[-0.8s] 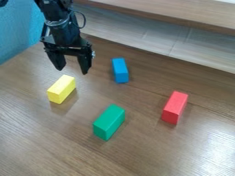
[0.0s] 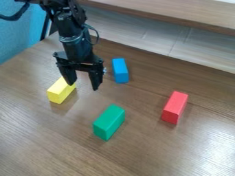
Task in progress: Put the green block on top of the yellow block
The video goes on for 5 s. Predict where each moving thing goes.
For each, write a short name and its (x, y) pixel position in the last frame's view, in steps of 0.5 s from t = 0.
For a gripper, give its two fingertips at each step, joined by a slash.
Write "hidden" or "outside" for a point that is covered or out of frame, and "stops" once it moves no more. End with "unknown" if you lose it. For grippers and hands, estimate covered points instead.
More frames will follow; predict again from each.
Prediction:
green block: (109, 122) (109, 122) (109, 122) (104, 120) (95, 116) (75, 92) (65, 80) (62, 80) (59, 80) (57, 81) (57, 81)
robot gripper: (71, 85)/(95, 90) (80, 99)/(105, 106) (90, 113)/(115, 122) (89, 119)/(112, 128) (82, 120)/(102, 127) (61, 97)/(81, 101) (52, 86)/(72, 88) (49, 86)/(69, 88) (46, 86)/(65, 88) (43, 84)/(64, 87) (44, 77)/(68, 78)

